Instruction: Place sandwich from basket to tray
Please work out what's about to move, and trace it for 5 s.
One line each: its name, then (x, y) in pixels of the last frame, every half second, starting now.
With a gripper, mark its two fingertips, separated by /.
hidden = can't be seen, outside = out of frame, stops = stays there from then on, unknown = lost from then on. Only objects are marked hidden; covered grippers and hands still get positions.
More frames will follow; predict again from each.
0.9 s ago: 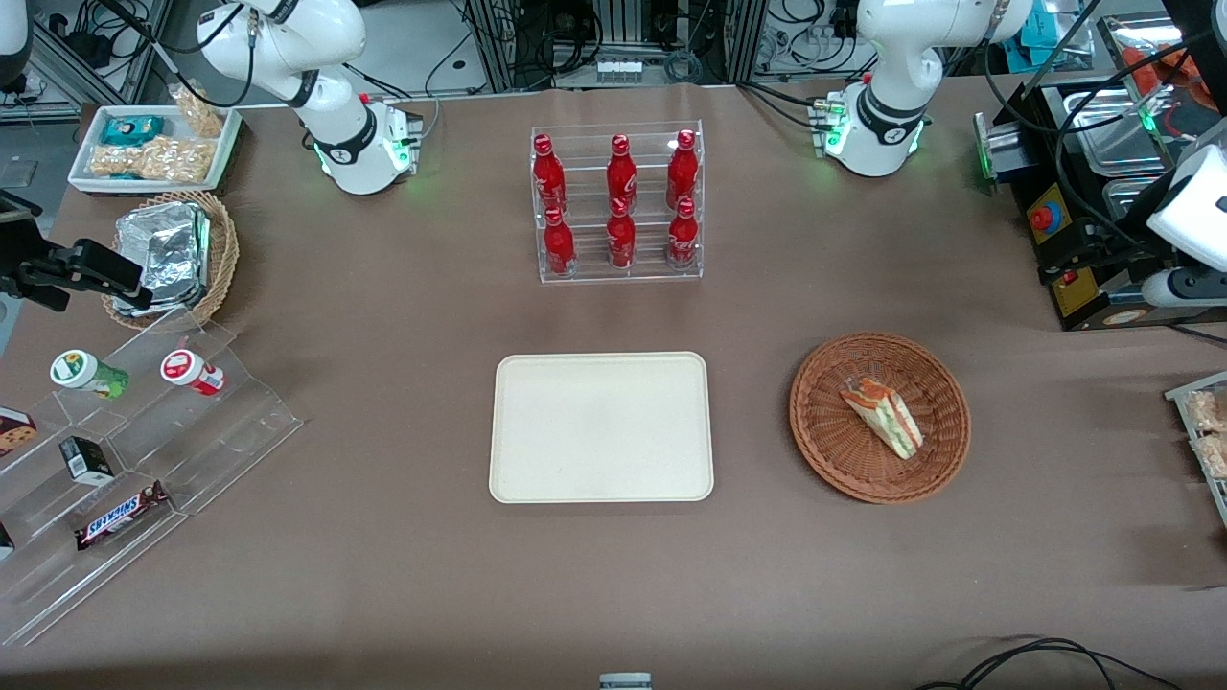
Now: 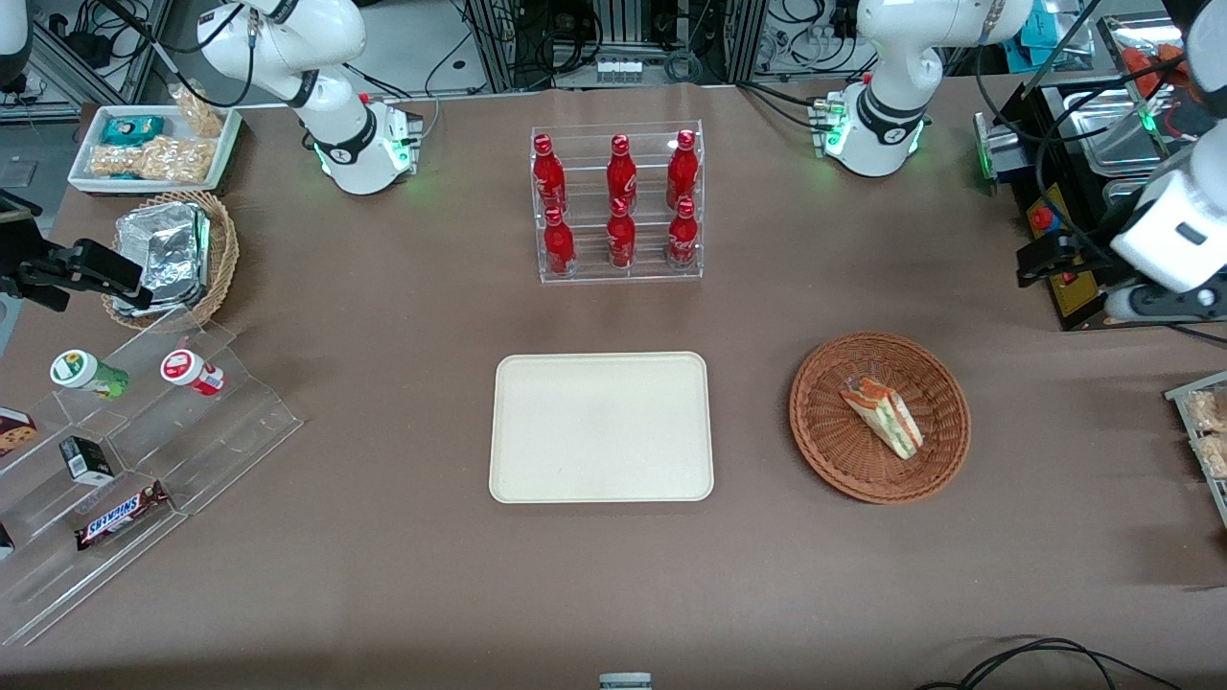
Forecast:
wrapped triangular sandwich: (884, 416) (884, 416) (884, 416) (884, 416) (884, 416) (870, 419) (746, 434) (622, 420) (609, 426) (595, 431) (591, 433)
gripper: (1021, 281)/(1099, 279) (949, 343)/(1014, 336) (892, 399)/(938, 369) (868, 428)/(894, 383) (872, 411)/(888, 388) (866, 408)/(879, 399) (744, 424)/(753, 422) (619, 393)/(628, 393) (597, 411)/(605, 410) (588, 414)/(601, 412) (576, 409)/(629, 400)

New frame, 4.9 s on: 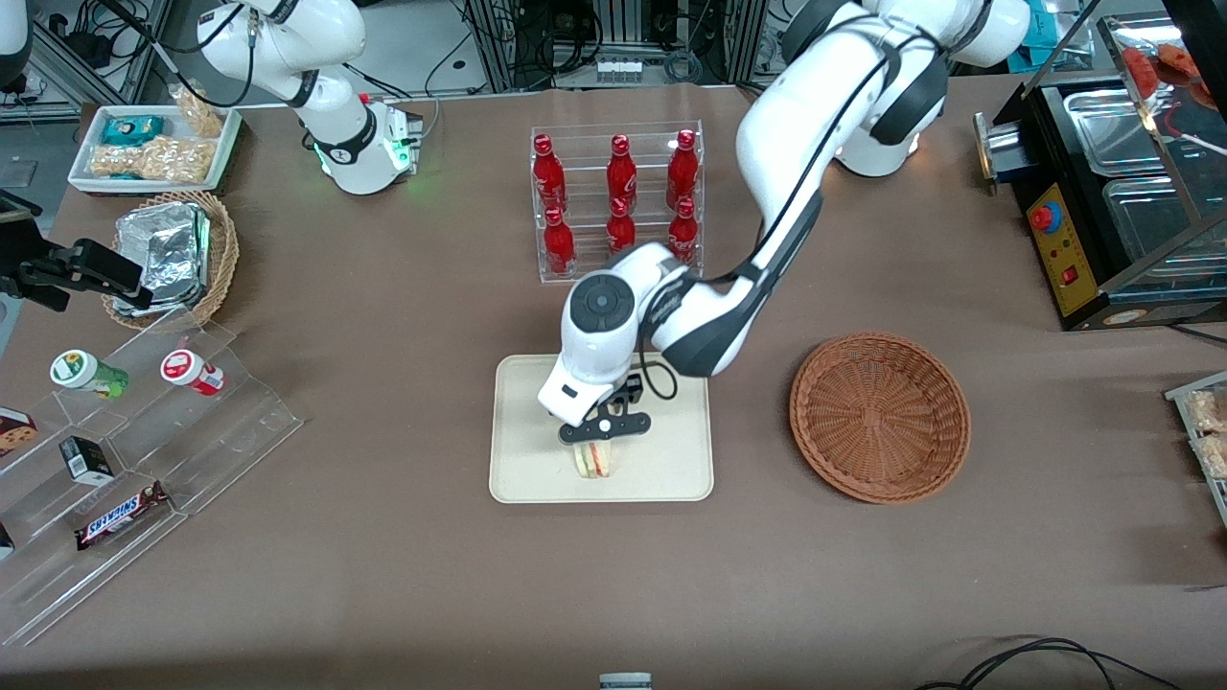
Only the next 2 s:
gripper: (571, 416)/(613, 409) (666, 377)/(730, 358) (798, 365)/(862, 343) (899, 319)/(970, 306) (962, 287)/(1038, 283)

